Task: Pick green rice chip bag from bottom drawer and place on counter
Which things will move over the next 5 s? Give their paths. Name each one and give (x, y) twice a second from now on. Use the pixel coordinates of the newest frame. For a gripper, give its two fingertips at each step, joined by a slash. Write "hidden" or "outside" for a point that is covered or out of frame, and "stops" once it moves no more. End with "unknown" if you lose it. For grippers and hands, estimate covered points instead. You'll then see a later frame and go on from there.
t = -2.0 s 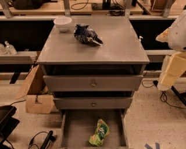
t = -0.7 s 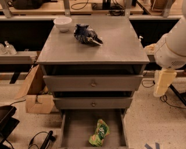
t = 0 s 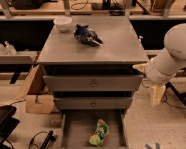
robot gripper with yellow fingers: (133, 67)/(154, 105) (129, 69)/(152, 107) (119, 78)/(144, 111) (112, 90)/(137, 120) (104, 102)/(130, 128) (98, 108)/(121, 131) (92, 114)/(110, 137) (89, 116)/(106, 137) (88, 117)/(105, 137) (87, 118)/(104, 137) (86, 119)/(103, 137)

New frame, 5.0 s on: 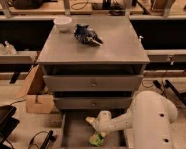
green rice chip bag: (100, 134) (100, 134) (100, 134) (99, 134) (98, 134) (99, 134) (100, 134) (107, 135) (114, 137) (115, 134) (116, 127)
robot gripper with yellow fingers: (86, 119)/(103, 137) (87, 123)/(105, 138) (90, 127)/(106, 139) (94, 130)/(102, 138) (95, 131)/(102, 137) (95, 131)/(103, 137) (98, 131)/(103, 136) (106, 132)/(111, 137) (113, 133)/(118, 140) (114, 130)/(120, 137) (115, 122)/(121, 130)

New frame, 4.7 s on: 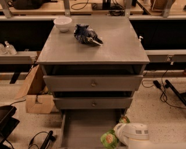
green rice chip bag: (116, 133) (116, 124) (119, 111) (122, 89) (122, 81) (120, 76) (116, 63) (112, 44) (110, 32) (109, 21) (111, 10)
robot gripper with yellow fingers: (114, 129)/(120, 136) (115, 119)/(121, 127) (117, 105)/(123, 113) (120, 84)/(127, 92) (120, 76)/(127, 83) (118, 70)/(126, 78) (114, 58)/(124, 68) (111, 38)/(120, 47) (109, 25)/(118, 32) (109, 12)/(117, 20) (112, 1)/(119, 10)

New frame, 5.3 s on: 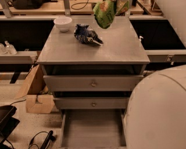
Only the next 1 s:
green rice chip bag: (110, 10) (110, 15) (113, 31)
robot gripper with yellow fingers: (111, 2)/(118, 10) (107, 0)/(121, 12) (100, 0)/(128, 18)

